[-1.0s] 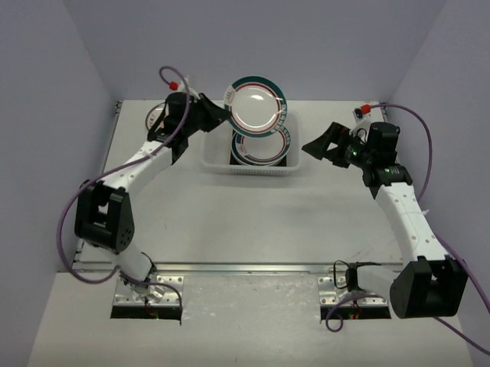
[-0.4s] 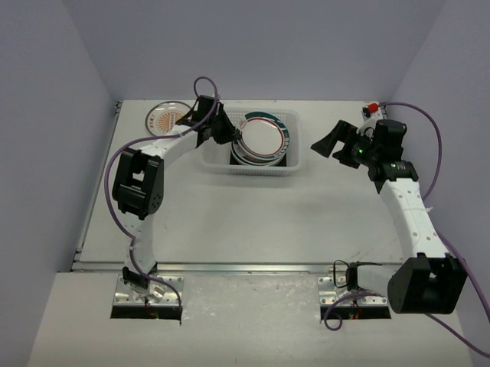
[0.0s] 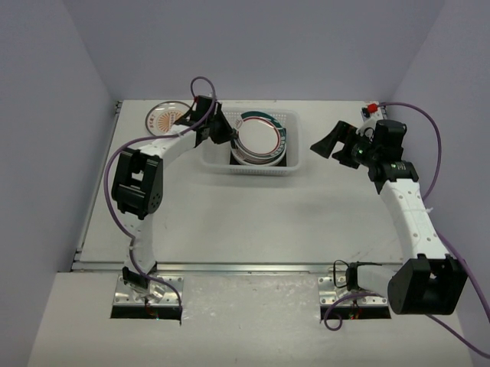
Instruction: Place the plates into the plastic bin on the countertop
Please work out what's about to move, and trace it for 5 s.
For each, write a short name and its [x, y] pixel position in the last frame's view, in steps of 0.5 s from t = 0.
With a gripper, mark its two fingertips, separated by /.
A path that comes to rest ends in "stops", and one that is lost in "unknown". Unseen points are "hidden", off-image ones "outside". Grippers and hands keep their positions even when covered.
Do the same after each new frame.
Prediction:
orange sunburst plate: [170, 119] [170, 119] [170, 119] [170, 119] [170, 116] [161, 102] [258, 128] [259, 139] stops
robot's left gripper: [236, 136]/[237, 136] [218, 137]/[237, 130] [128, 142]/[140, 121] [147, 139]/[153, 123] [153, 131]/[153, 131] [131, 110]/[131, 110] [234, 129]/[234, 129] [236, 137]/[237, 136] [227, 141]/[249, 135] [182, 149]/[211, 145] [138, 169]/[169, 163]
robot's right gripper: [313, 147]/[331, 154] [313, 146]/[332, 154] [309, 149]/[326, 155] [306, 150]/[320, 154] [305, 148]/[318, 152] [305, 149]/[318, 153] [308, 150]/[321, 151] [308, 153]/[321, 154] [314, 147]/[334, 152] [334, 162]/[363, 163] [338, 175]/[369, 174]

